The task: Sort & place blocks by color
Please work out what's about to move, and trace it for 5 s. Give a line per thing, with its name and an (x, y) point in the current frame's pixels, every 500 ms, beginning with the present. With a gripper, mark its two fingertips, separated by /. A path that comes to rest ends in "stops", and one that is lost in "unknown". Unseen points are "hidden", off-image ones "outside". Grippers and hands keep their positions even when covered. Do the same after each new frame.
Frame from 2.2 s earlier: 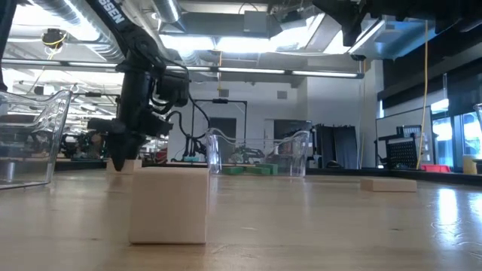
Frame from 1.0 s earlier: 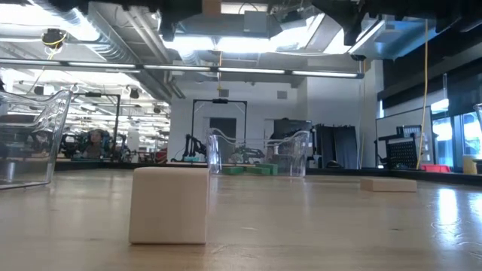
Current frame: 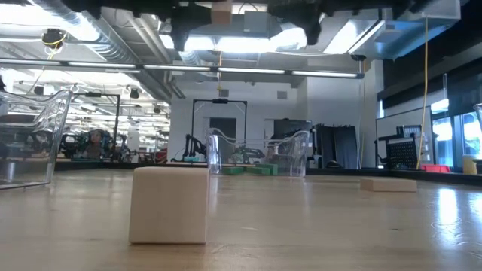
plain wooden block: (221, 11) (237, 10) (238, 12) (245, 12) (278, 11) (310, 11) (324, 5) hidden hidden hidden hidden
robot's left gripper: (227, 13)/(227, 0) (243, 9)/outside (244, 13)/(245, 1) (244, 13)/(245, 0) (210, 22)/outside (199, 7)/outside (199, 9)/outside stops
robot's right gripper: outside/(270, 11) outside/(243, 14) outside/(242, 6) outside/(240, 2) outside/(280, 9) outside/(313, 8) outside/(313, 7) outside outside outside outside

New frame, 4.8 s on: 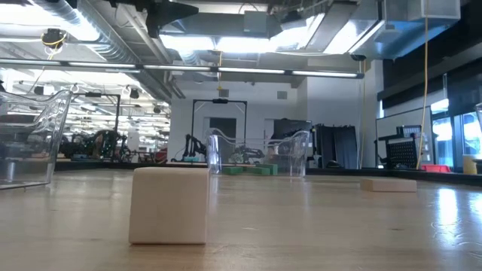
robot's left gripper: (199, 10)/outside (199, 9)/outside (199, 7)/outside (199, 7)/outside (199, 6)/outside (199, 6)/outside outside stops
robot's right gripper: outside (360, 10)/(360, 40) outside/(302, 5) outside/(302, 8) outside/(302, 8) outside/(302, 8) outside/(302, 8) outside/(302, 7) outside/(302, 7) (306, 2)/(309, 29) (351, 87)/(343, 100)

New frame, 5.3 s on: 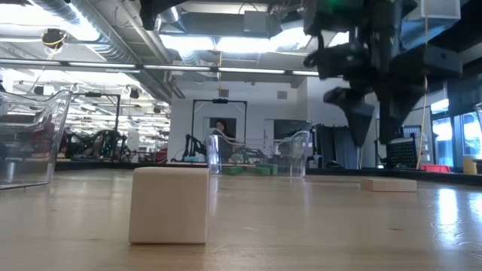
flat wooden block: (389, 185) (389, 183) (374, 152) (311, 49) (294, 20) hidden hidden hidden hidden hidden hidden
clear plastic bin: (479, 124) (479, 124) (479, 124) (479, 124) (479, 124) (479, 124) (478, 129) (476, 138) stops
robot's left gripper: outside outside outside (199, 12)/outside (214, 20)/outside (212, 13)/outside (213, 7)/outside (213, 7)/outside (213, 7)/outside (213, 8)/outside outside
robot's right gripper: (382, 141)/(358, 144) (398, 192)/(375, 188) (376, 152)/(371, 153) (301, 44)/(302, 56) (290, 17)/(289, 31) outside outside outside outside outside (350, 10)/(355, 43)

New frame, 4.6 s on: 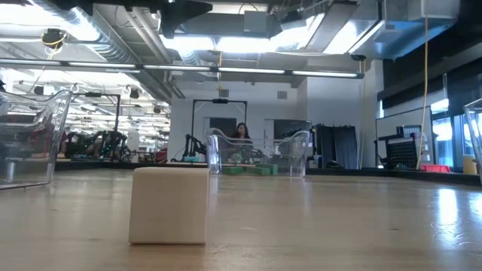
robot's left gripper: (213, 7)/outside outside outside outside outside outside outside outside outside (230, 60)/outside (201, 162)/(186, 165)
robot's right gripper: outside/(469, 35) (340, 14)/(344, 48) outside/(309, 20) outside/(309, 19) outside/(309, 19) outside/(308, 19) outside/(308, 19) outside/(308, 19) outside/(309, 22) (310, 0)/(310, 24) (311, 4)/(310, 27)

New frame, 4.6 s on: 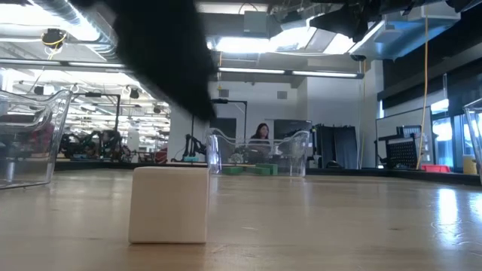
wooden cube: (169, 205) (174, 204) (179, 203) (187, 171) (200, 95) (213, 18) (230, 14) (258, 4) hidden hidden hidden
robot's left gripper: (219, 105)/(221, 63) (203, 162)/(189, 165) (204, 203)/(192, 223) (208, 205)/(203, 215) (199, 73)/(201, 71) (218, 26)/(222, 14) (236, 20)/(239, 8) (265, 7)/outside outside outside outside
robot's right gripper: (310, 0)/(310, 24) (311, 4)/(310, 27) (311, 5)/(310, 28) (311, 6)/(310, 28) (311, 6)/(311, 29) (311, 6)/(311, 32) (307, 13)/(310, 49) outside/(271, 4) outside outside outside

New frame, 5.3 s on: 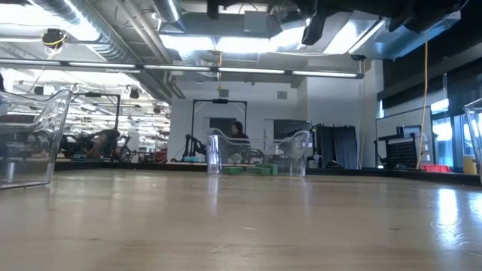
robot's left gripper: outside outside (188, 2)/outside (187, 7)/outside (187, 11)/outside (187, 10)/outside (187, 10)/outside (187, 11)/outside (187, 11)/outside (187, 11)/outside (190, 1)/outside
robot's right gripper: outside outside (308, 12)/(303, 23) (311, 5)/(306, 17) outside outside outside outside outside (387, 48)/(386, 77) outside/(328, 20)

